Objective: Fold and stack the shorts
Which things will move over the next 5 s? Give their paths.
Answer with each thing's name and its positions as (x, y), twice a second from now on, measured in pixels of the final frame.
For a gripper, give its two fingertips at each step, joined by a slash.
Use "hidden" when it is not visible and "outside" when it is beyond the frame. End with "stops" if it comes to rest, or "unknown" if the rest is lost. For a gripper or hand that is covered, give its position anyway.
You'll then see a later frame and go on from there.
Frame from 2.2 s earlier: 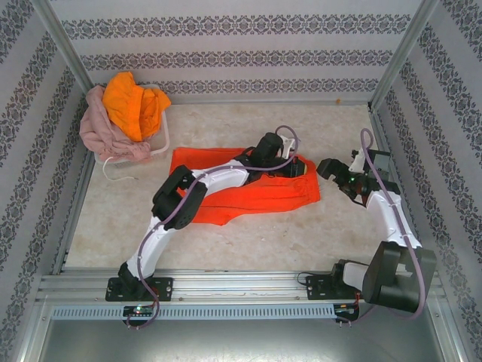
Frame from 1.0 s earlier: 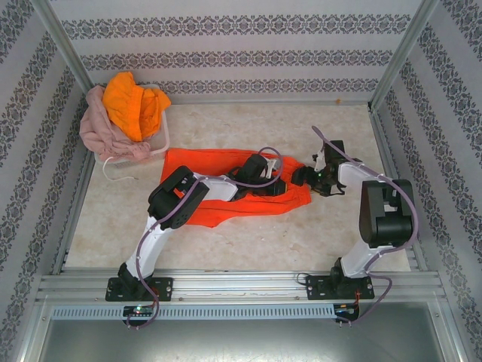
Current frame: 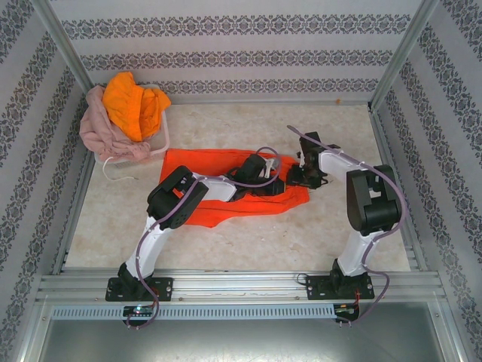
red shorts: (230, 185) (222, 184) (218, 184) (217, 184) (226, 185) (259, 178) (263, 176) (259, 176) (255, 176) (251, 175) (248, 174)
robot's left gripper: (284, 187)/(284, 187) (273, 188)/(273, 188) (267, 187)/(267, 187) (266, 187)/(266, 187) (257, 178)/(261, 177) (218, 168)/(233, 169) (217, 184)/(227, 184) (227, 197)/(227, 197) (227, 202)/(228, 202) (229, 201)/(229, 201) (212, 191)/(228, 191)
robot's right gripper: (290, 184)/(303, 186) (283, 187)/(298, 190) (278, 187)/(292, 191) (279, 188)/(285, 189) (287, 184)/(289, 185) (325, 165)/(327, 165) (336, 139)/(337, 138) (312, 134)/(313, 133) (271, 139)/(272, 138) (243, 153)/(245, 153) (206, 140)/(229, 143)

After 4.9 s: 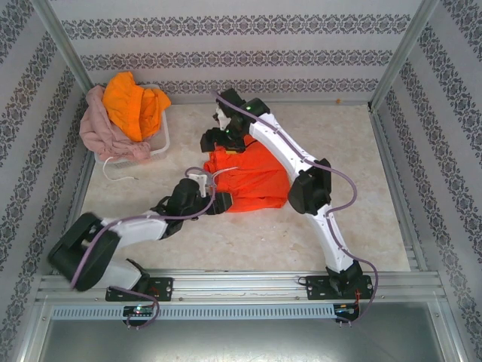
robot's left gripper: (217, 198)/(231, 197) (205, 162)/(222, 158) (213, 152)/(227, 147) (214, 158)/(226, 156) (218, 155)/(219, 155) (208, 159)/(208, 159) (197, 155)/(211, 152) (223, 178)/(235, 171) (221, 192)/(232, 186) (212, 184)/(228, 181) (197, 179)/(216, 182)
robot's right gripper: (207, 150)/(228, 151) (243, 142)/(263, 151) (255, 162)/(273, 173) (254, 166)/(272, 176) (256, 176)/(274, 187) (255, 177)/(272, 188) (254, 172)/(272, 182) (254, 165)/(271, 176) (262, 181)/(279, 193) (272, 172)/(291, 178) (278, 163)/(300, 162)

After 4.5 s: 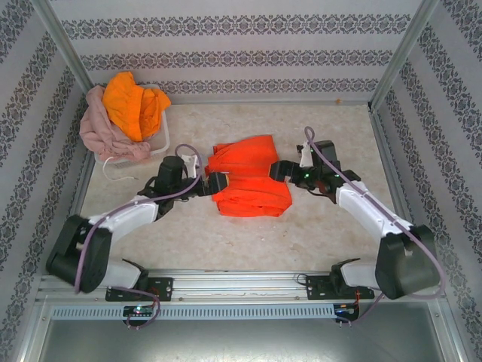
red shorts: (249, 177) (249, 177) (249, 177) (260, 177) (297, 173) (341, 169) (342, 172) (343, 173) (341, 172) (343, 172) (345, 171)
pink shorts: (109, 130) (109, 130) (109, 130) (109, 130) (109, 130) (109, 130) (109, 130) (109, 130) (110, 130) (111, 128) (111, 116)
orange shorts: (134, 106) (134, 106) (134, 106) (134, 106) (134, 106) (134, 106) (134, 106) (134, 106) (135, 106) (136, 105) (143, 110)
robot's left gripper: (212, 183)/(228, 180) (197, 179)/(216, 182) (193, 181)/(213, 184) (191, 183)/(211, 185) (188, 184)/(209, 186) (185, 183)/(206, 185) (144, 146)/(172, 141) (102, 133)/(128, 119) (121, 142)/(134, 133) (125, 130)/(125, 130) (95, 77)/(95, 77)
robot's right gripper: (272, 172)/(292, 178) (278, 163)/(299, 162) (274, 169)/(288, 169) (277, 171)/(279, 172) (337, 165)/(338, 165) (367, 155)/(373, 154) (346, 115)/(374, 120) (300, 160)/(322, 163) (296, 189)/(320, 189) (312, 195)/(337, 190) (320, 197)/(345, 190)

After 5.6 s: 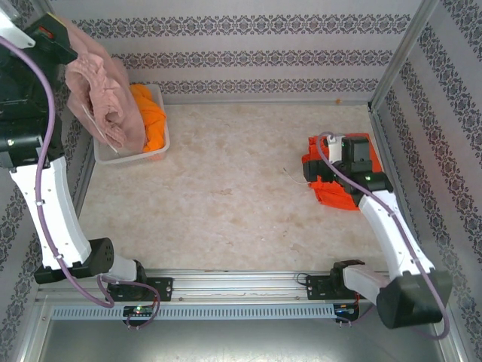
pink shorts: (103, 91) (148, 110) (197, 134) (221, 155) (220, 157) (216, 159) (212, 156) (234, 170) (255, 182) stops
robot's left gripper: (49, 17)/(49, 17) outside (236, 47)/(236, 47) (257, 78)/(257, 78) (252, 85)/(252, 85) (248, 90)/(248, 90) (214, 83)/(214, 83) (235, 87)/(237, 86) (217, 117)/(243, 116) (183, 186)/(205, 182) (170, 210)/(188, 201)
robot's right gripper: (309, 166)/(336, 162) (309, 168)/(336, 165) (287, 169)/(307, 164) (248, 191)/(266, 178) (257, 182)/(273, 173) (254, 173)/(257, 172) (246, 175)/(246, 175) (287, 177)/(287, 177) (303, 192)/(311, 196) (299, 193)/(312, 200) (299, 201)/(313, 208)

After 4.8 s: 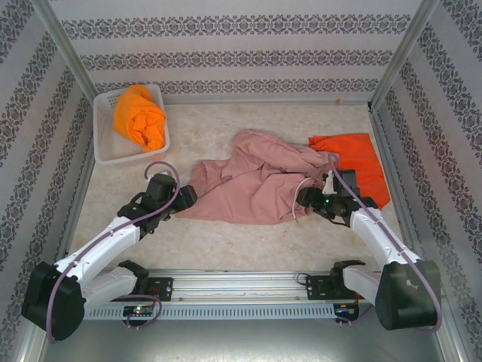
pink shorts: (255, 182) (255, 182) (255, 182) (251, 166) (246, 136) (237, 123) (227, 116) (232, 157) (231, 173) (228, 183) (228, 185)
robot's left gripper: (173, 200)/(191, 193) (171, 217)/(188, 209) (180, 215)/(191, 209) (186, 202)/(186, 202) (164, 132)/(164, 132) (128, 31)/(128, 31) (134, 113)/(134, 113) (151, 178)/(151, 178) (138, 197)/(153, 191) (154, 194)/(172, 183) (155, 199)/(170, 188)
robot's right gripper: (299, 198)/(312, 206) (296, 203)/(312, 210) (299, 209)/(308, 213) (305, 202)/(305, 202) (297, 133)/(297, 134) (276, 50)/(276, 50) (293, 102)/(293, 102) (291, 180)/(291, 181) (289, 209)/(301, 216) (258, 195)/(276, 201) (249, 222)/(269, 224)

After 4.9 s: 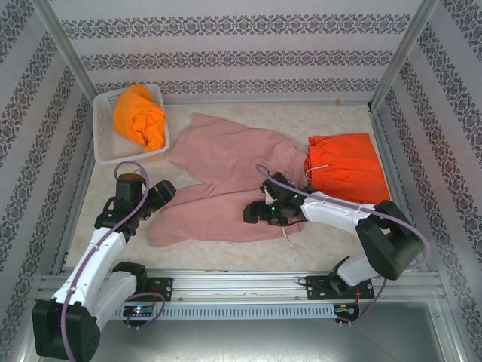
robot's left gripper: (156, 198)/(171, 188) (158, 203)/(170, 194) (167, 200)/(169, 198) (157, 168)/(158, 168) (149, 169)/(162, 157) (167, 195)/(183, 179) (172, 210)/(187, 195) (166, 214)/(182, 199) (163, 197)/(178, 182) (164, 205)/(179, 190) (163, 204)/(178, 189)
robot's right gripper: (247, 218)/(266, 221) (248, 221)/(267, 223) (247, 221)/(267, 223) (250, 223)/(269, 224) (252, 221)/(272, 222) (275, 166)/(296, 172) (268, 154)/(287, 162) (269, 146)/(288, 156) (267, 142)/(286, 151) (293, 145)/(314, 155) (310, 163)/(329, 175)

